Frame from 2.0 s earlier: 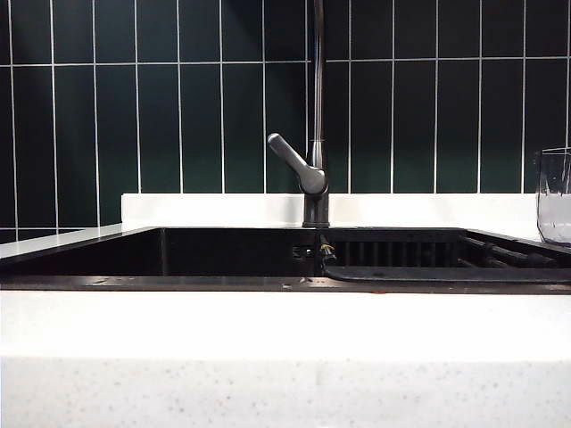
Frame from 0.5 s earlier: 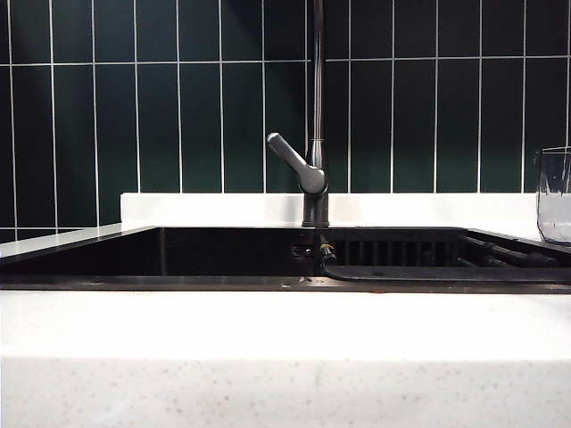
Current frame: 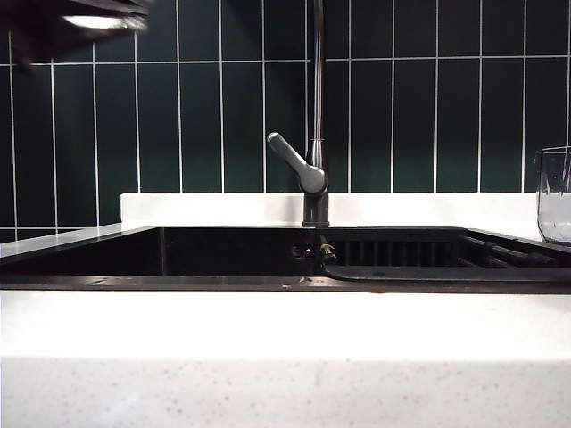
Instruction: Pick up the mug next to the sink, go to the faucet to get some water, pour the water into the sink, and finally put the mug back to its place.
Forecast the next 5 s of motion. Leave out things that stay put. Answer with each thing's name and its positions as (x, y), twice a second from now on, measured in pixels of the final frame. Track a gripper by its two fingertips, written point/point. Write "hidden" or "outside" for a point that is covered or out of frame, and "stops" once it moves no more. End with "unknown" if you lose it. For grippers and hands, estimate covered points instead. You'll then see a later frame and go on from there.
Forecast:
clear faceted mug: (567, 196) (567, 196) (567, 196) (564, 195) (564, 194) (564, 194) (564, 194) (569, 189) (567, 168) (553, 134) (460, 99)
robot's left gripper: (137, 8)/outside (173, 32)/(174, 20) (180, 40)/(181, 19) (209, 112)/(218, 90) (224, 131)/(233, 111) (231, 130)/(240, 112) (258, 142)/(265, 126) (264, 144)/(273, 131) (269, 153)/(280, 142) (264, 164)/(275, 154) (265, 165)/(274, 156)
robot's right gripper: outside outside outside outside outside outside outside outside outside outside (462, 115)/(463, 115)

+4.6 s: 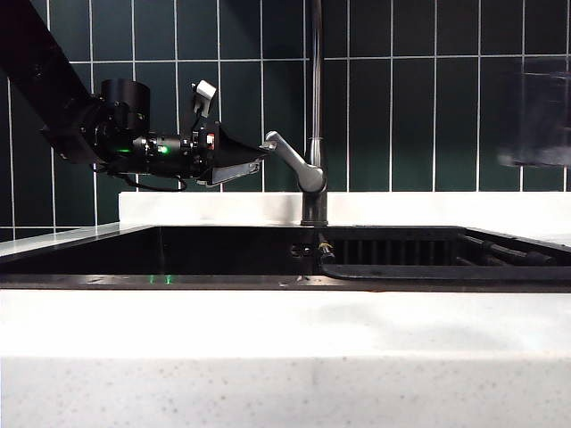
clear faceted mug: (539, 112) (430, 94) (346, 73) (302, 49) (294, 35) (297, 25) (301, 19) (302, 20) stops
robot's left gripper: (262, 164)/(273, 154) (265, 164)/(274, 156) (271, 156)/(279, 147) (277, 164)/(284, 156) (281, 138)/(284, 130) (283, 140)/(283, 131) (283, 139)/(280, 131) (284, 141)/(279, 132) (281, 149)/(289, 143) (281, 150)/(289, 144) (285, 150)/(294, 144)
robot's right gripper: (569, 129)/(569, 129) (434, 99)/(435, 99) (354, 94)/(355, 94) (315, 78)/(315, 78) (309, 62)/(310, 62) (316, 41)/(317, 42) (317, 42)/(318, 43) stops

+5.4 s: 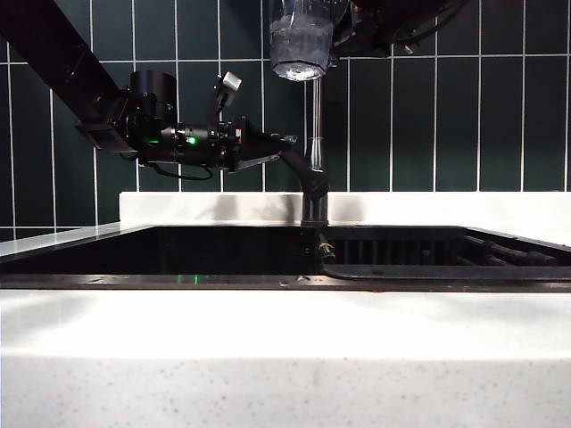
clear faceted mug: (302, 26) (302, 27) (304, 29) (311, 32) (333, 54) (349, 57) (350, 50) (351, 39) (353, 29) (358, 24) (376, 40)
robot's left gripper: (281, 151)/(293, 146) (280, 154)/(298, 149) (273, 157)/(285, 151) (253, 162)/(257, 155) (239, 149)/(239, 149) (226, 106)/(226, 105) (212, 15)/(211, 14) outside outside outside outside
robot's right gripper: (317, 47)/(318, 48) (317, 47)/(318, 48) (319, 40)/(320, 41) (326, 52)/(327, 53) (335, 75)/(336, 76) (369, 84)/(370, 84) (367, 73)/(368, 74) (367, 60)/(368, 60) (368, 54)/(369, 54) (373, 38)/(374, 39) (396, 51)/(397, 52)

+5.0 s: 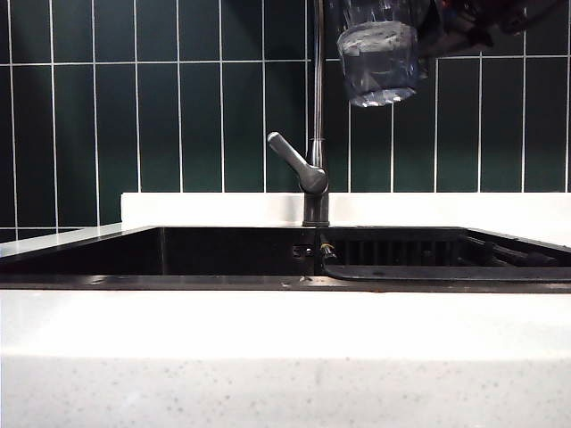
clear faceted mug: (377, 41) (419, 100) (435, 134) (464, 148) (482, 149) (496, 145) (493, 126) (472, 115) (460, 107) (453, 102) (424, 91)
robot's right gripper: (398, 54)/(399, 54) (440, 99)/(441, 99) (443, 120)/(444, 120) (459, 127)/(460, 126) (466, 126)/(467, 125) (472, 118)/(472, 116) (459, 91)/(458, 90) (446, 85)/(446, 84) (436, 73)/(436, 71) (434, 67)/(435, 65) (421, 61)/(422, 59)

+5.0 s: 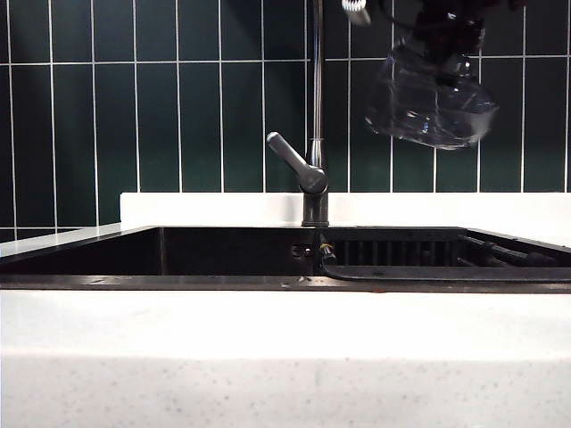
clear faceted mug: (431, 97) (410, 26) (477, 3) (529, 5) (529, 13) (526, 3) hidden hidden (558, 2) (566, 26) (569, 77)
robot's right gripper: (422, 62)/(423, 61) outside outside outside outside outside outside outside outside outside outside

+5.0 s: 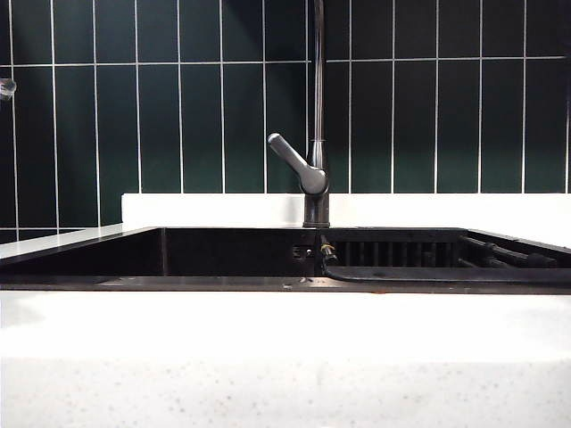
clear faceted mug: (569, 80) hidden hidden (567, 114) (566, 146) (566, 179) (565, 189) (564, 194) stops

